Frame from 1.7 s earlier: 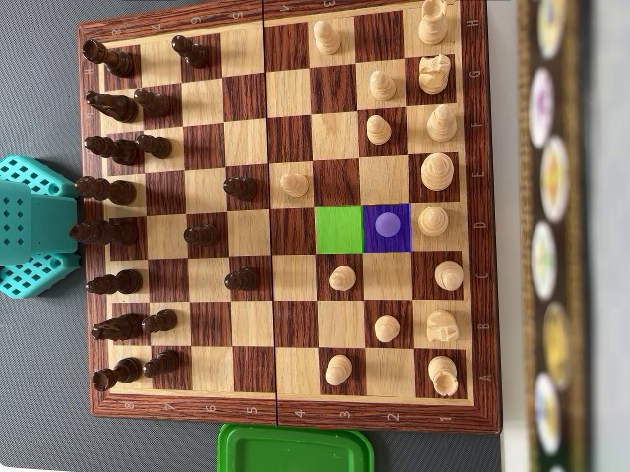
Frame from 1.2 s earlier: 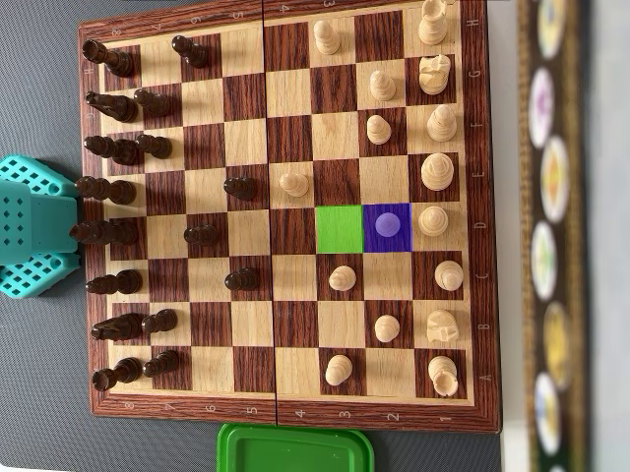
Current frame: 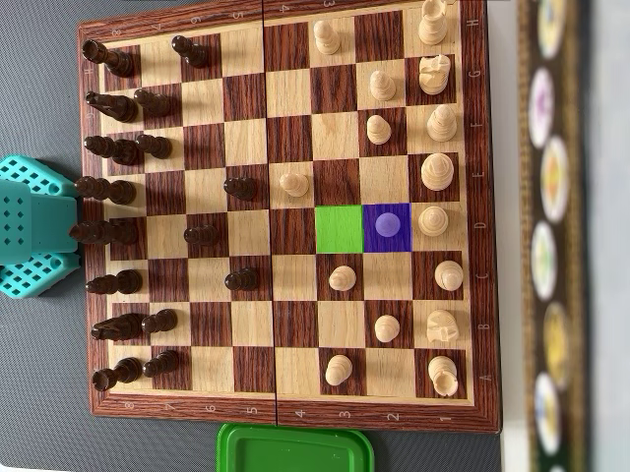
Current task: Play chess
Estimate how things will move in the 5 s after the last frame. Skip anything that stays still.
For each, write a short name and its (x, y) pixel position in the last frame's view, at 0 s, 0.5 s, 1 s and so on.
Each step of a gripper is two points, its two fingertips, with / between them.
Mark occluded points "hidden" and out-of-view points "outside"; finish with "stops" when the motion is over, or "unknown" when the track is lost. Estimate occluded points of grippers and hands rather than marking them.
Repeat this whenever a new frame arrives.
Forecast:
teal robot gripper: outside (116, 154)/(116, 162) (150, 165)/(155, 190) (184, 175)/(193, 217) (245, 175)/(253, 220) (324, 178)/(333, 222) (361, 192)/(368, 240) (377, 203)/(383, 255) (394, 206)/(400, 258) (395, 205)/(400, 254) (390, 208)/(395, 250)

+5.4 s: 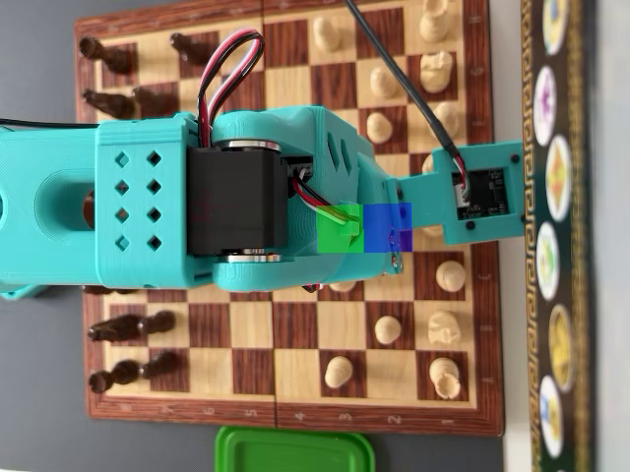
teal robot gripper: (386, 211)/(390, 248) (386, 215)/(390, 241) (387, 217)/(390, 235) (381, 231)/(383, 249) (361, 238)/(363, 256) (338, 242)/(340, 260) (338, 238)/(340, 255) (341, 232)/(343, 250) (339, 231)/(341, 249) (337, 230)/(339, 248) (337, 227)/(339, 247)

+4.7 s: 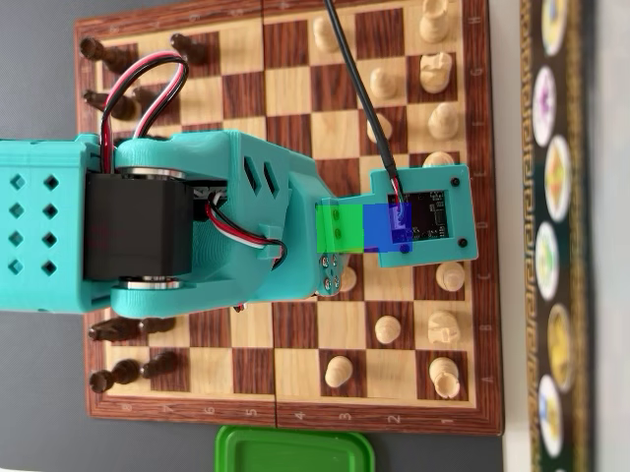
teal robot gripper: (337, 230)/(339, 248) (337, 224)/(340, 247) (340, 217)/(344, 250) (336, 222)/(339, 249) (332, 226)/(334, 248) (251, 225)/(252, 234) (199, 219)/(199, 228) (118, 212)/(118, 220) outside outside outside

